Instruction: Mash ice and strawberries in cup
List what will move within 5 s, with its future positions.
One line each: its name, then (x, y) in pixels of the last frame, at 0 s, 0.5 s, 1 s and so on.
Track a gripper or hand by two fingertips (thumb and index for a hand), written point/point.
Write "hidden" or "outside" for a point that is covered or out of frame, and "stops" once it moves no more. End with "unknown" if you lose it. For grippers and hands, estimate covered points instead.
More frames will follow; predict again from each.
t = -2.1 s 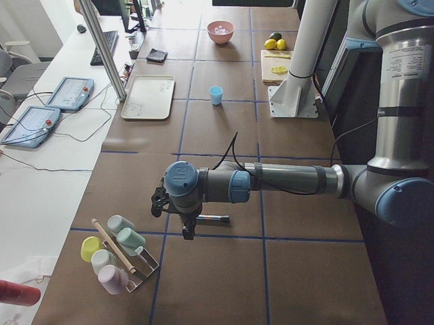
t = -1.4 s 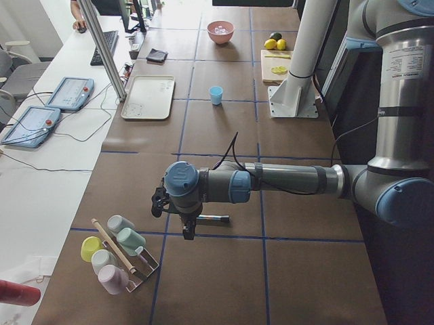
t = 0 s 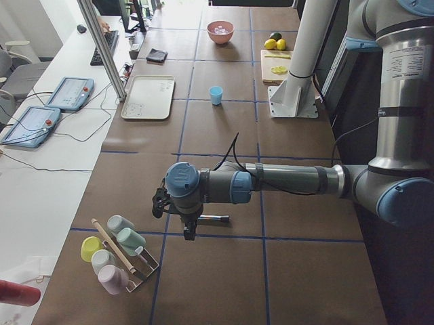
clear ice cube: (220, 30) (220, 30) (220, 30) (220, 30) (220, 30) (220, 30) (220, 30) (220, 30) (218, 30) (214, 29) (209, 28)
person's hand: (108, 28)/(108, 32) (87, 27)/(83, 29) (85, 27)/(81, 29) (86, 27)/(82, 30) (86, 28)/(83, 30) (86, 28)/(83, 30) (86, 28)/(83, 30) (86, 28)/(83, 30) (86, 27)/(82, 29) (84, 25)/(80, 27) (83, 24)/(79, 26)
robot's right gripper: (210, 9)/(211, 4) (213, 17)/(214, 12) (215, 23)/(215, 19) (218, 27)/(218, 23) (220, 28)/(220, 24) (221, 29)/(221, 25) (221, 31)/(221, 26) (221, 30)/(220, 28) (224, 25)/(224, 23) (222, 15)/(222, 14) (209, 27)/(209, 25)

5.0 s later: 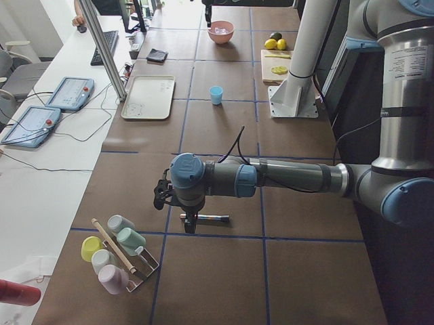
clear ice cube: (209, 28) (216, 57) (218, 74) (220, 89) (218, 90) hidden hidden hidden hidden hidden hidden
person's hand: (83, 24)/(79, 26) (85, 25)/(80, 28) (96, 18)/(96, 21) (109, 10)/(112, 14) outside outside outside outside outside outside outside
robot's left gripper: (193, 228)/(197, 203) (191, 225)/(195, 201) (191, 223)/(195, 199) (191, 222)/(195, 198) (191, 222)/(195, 198) (190, 222)/(195, 197) (190, 221)/(195, 196) (190, 220)/(195, 196) (189, 220)/(194, 195) stops
robot's right gripper: (209, 27)/(209, 25) (216, 59)/(216, 57) (223, 84)/(223, 82) (220, 89)/(221, 87) (218, 91)/(219, 88) (217, 91)/(218, 88) (216, 92)/(218, 85) (214, 90)/(216, 80) (208, 73)/(211, 64) (213, 42)/(214, 34) (222, 28)/(222, 21)

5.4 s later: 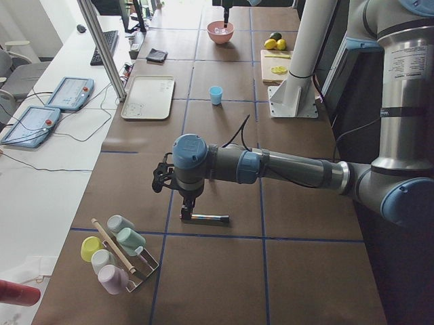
clear ice cube: (223, 32) (223, 32) (223, 32) (223, 31) (223, 30) (220, 29) (213, 24) (209, 34) (209, 75) (212, 82) (214, 87)
robot's right gripper: (225, 30)/(225, 23) (224, 33)/(224, 26) (224, 34)/(224, 29) (224, 34)/(224, 29) (224, 34)/(224, 31) (221, 25)/(222, 23) (213, 18)/(213, 17) (207, 42)/(208, 40) (209, 76)/(210, 74) (214, 86)/(215, 84) (215, 88)/(215, 85)

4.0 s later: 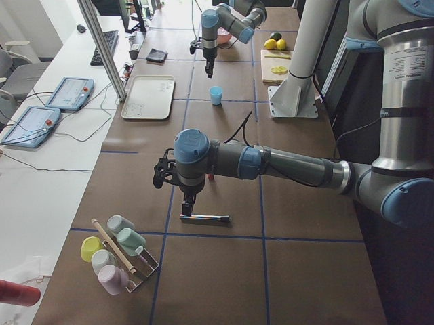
clear ice cube: (210, 77) (212, 82) (214, 87) (214, 88) (214, 89) hidden hidden hidden hidden hidden hidden
robot's right gripper: (209, 77)/(210, 75) (214, 86)/(215, 84) (215, 88)/(215, 85) (214, 89)/(216, 84) (214, 89)/(216, 83) (213, 90)/(216, 80) (209, 81)/(213, 72) (204, 47)/(207, 39) (211, 27)/(212, 20) (218, 28)/(216, 22) (219, 31)/(218, 24)

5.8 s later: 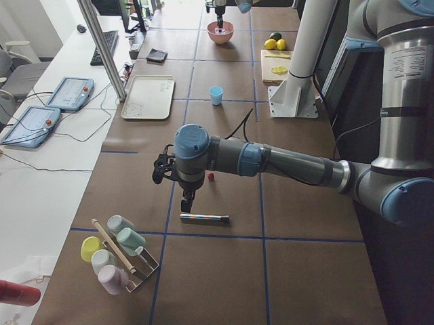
clear ice cube: (218, 32) (218, 32) (218, 32) (218, 30) (217, 25) (214, 35) (212, 48) (216, 72) (219, 86) (219, 89) hidden
robot's right gripper: (219, 33)/(218, 27) (218, 33)/(217, 28) (218, 34)/(217, 29) (217, 32)/(217, 31) (217, 24)/(217, 22) (211, 24)/(211, 23) (213, 51)/(213, 49) (218, 76)/(218, 74) (218, 88)/(219, 86) stops

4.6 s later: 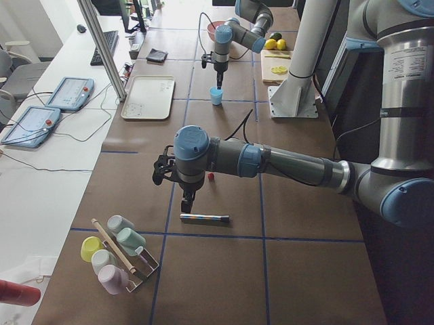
robot's left gripper: (189, 209)/(194, 185) (189, 209)/(194, 185) (188, 208)/(194, 184) (186, 203)/(193, 179) (192, 175)/(197, 154) (201, 167)/(202, 148) (203, 175)/(203, 158) (207, 183)/(207, 167) (210, 184)/(210, 167) stops
robot's right gripper: (219, 90)/(219, 87) (218, 91)/(218, 86) (218, 92)/(219, 82) (214, 89)/(215, 80) (207, 78)/(209, 69) (199, 48)/(200, 39) (198, 26)/(198, 19) stops

